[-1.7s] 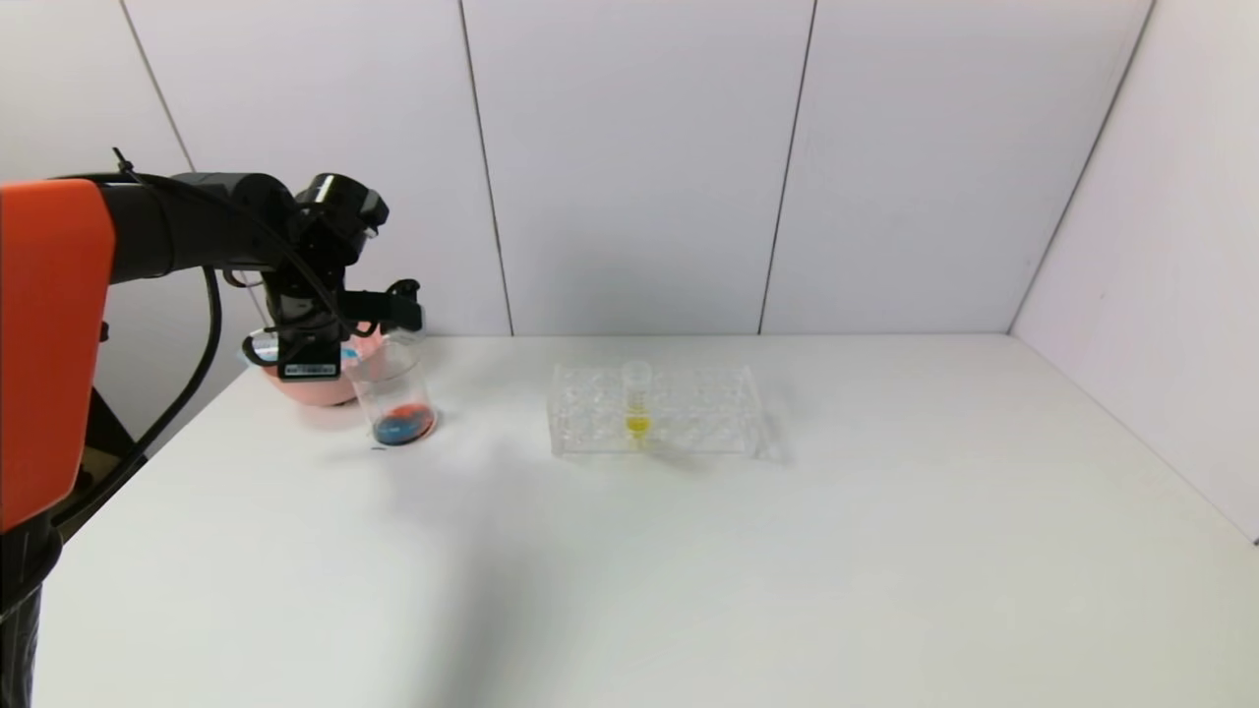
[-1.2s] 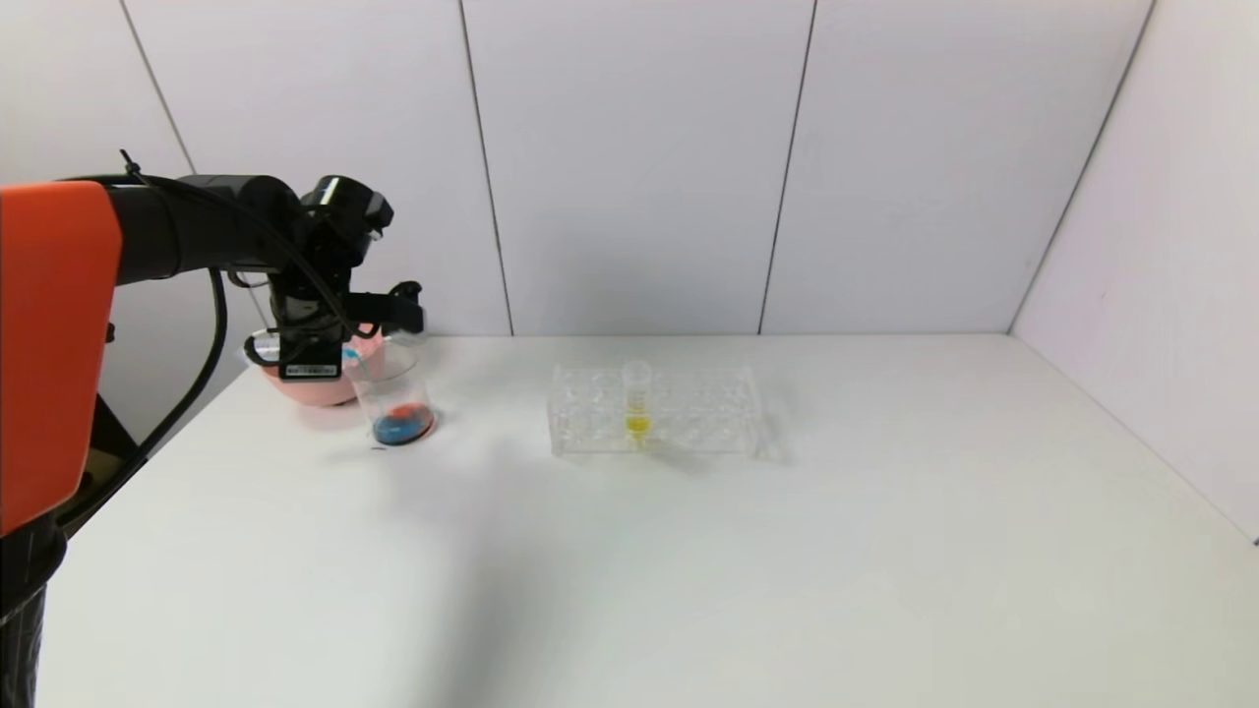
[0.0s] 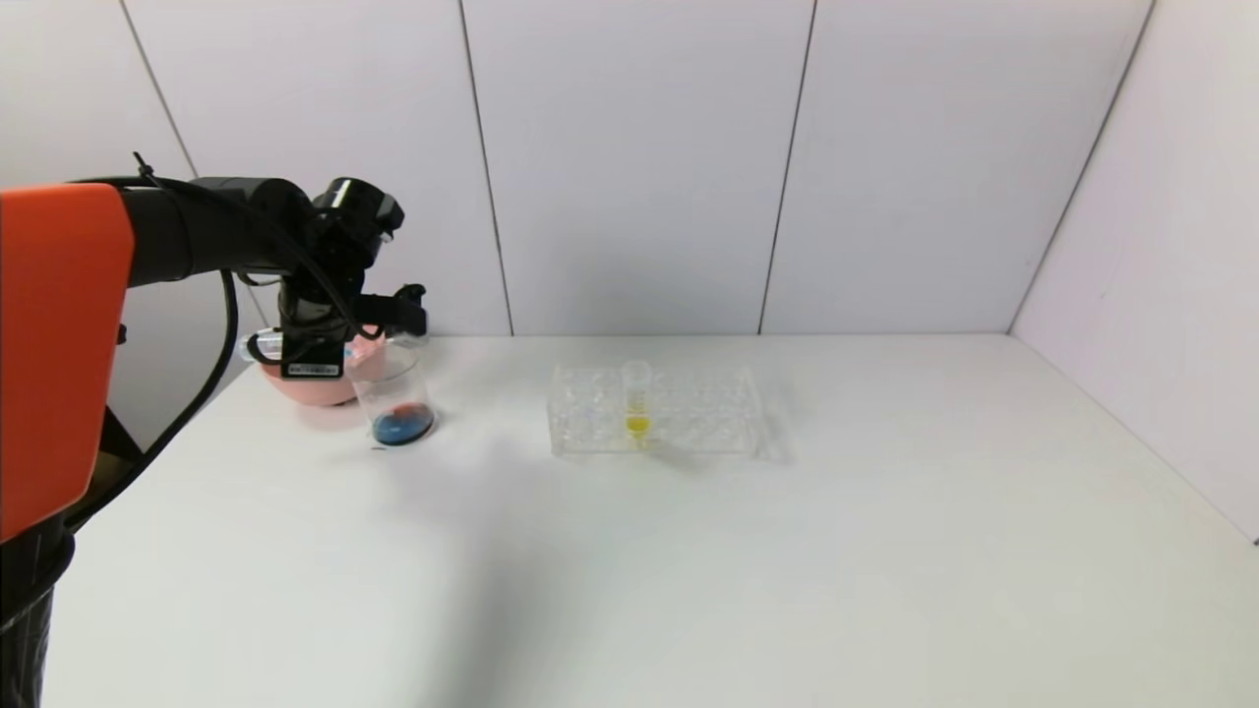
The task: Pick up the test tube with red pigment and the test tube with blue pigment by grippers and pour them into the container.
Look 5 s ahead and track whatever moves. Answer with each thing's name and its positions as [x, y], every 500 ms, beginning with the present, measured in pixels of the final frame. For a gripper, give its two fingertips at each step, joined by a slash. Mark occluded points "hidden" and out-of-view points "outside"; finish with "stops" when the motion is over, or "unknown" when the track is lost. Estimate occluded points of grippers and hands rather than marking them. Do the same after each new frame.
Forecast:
test tube with blue pigment: [307, 346] [307, 346] [305, 344] [305, 342] [305, 339] [307, 336] [311, 329] [315, 287] [319, 233] [322, 179] [313, 215]
robot's left gripper: [311, 339]/[311, 359] [311, 339]/[310, 360] [303, 336]/[302, 357] [301, 331]/[298, 352] [305, 328]/[303, 349] [307, 327]/[304, 348] [314, 321]/[313, 342] [320, 286]/[330, 305] [336, 229]/[357, 238] [320, 168]/[344, 172] [299, 207]/[323, 207]

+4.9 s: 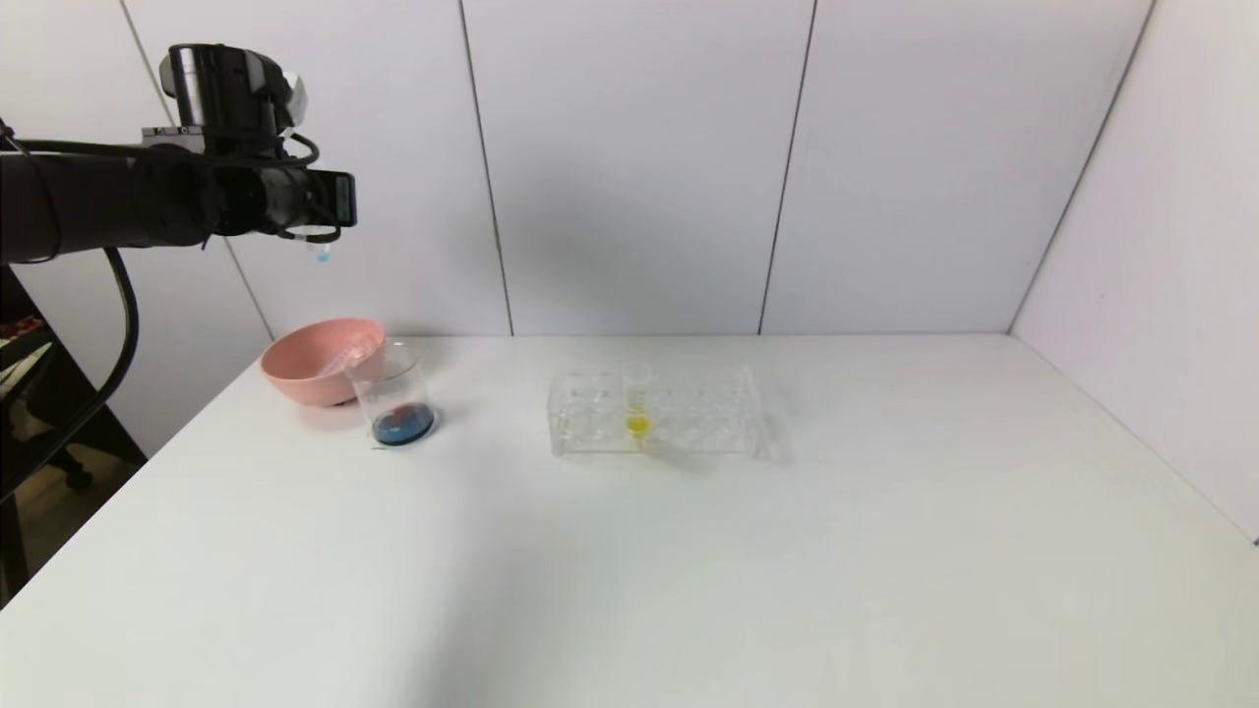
test tube with blue pigment: [317, 199] [303, 259] [301, 301] [308, 319] [323, 341] stops
robot's left gripper: [307, 195]/[331, 196] [293, 254]/[315, 255] [296, 292]/[318, 293] [285, 305]/[320, 306] [259, 296]/[342, 299] [242, 267]/[335, 273] [167, 172]/[292, 182] [80, 212]/[211, 254] outside/[63, 345] outside outside

